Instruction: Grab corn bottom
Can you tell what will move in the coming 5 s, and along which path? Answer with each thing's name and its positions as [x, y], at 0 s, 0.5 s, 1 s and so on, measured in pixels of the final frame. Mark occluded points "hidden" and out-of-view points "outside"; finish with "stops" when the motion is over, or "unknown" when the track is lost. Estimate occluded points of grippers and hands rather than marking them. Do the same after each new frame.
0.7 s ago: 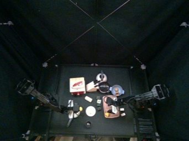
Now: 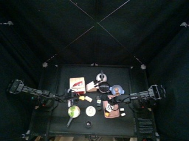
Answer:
robot's right gripper: [107, 107] [105, 110] [106, 112] [108, 112] [108, 110] [107, 106] [107, 105] [108, 104] [110, 103] [108, 106] [107, 107]

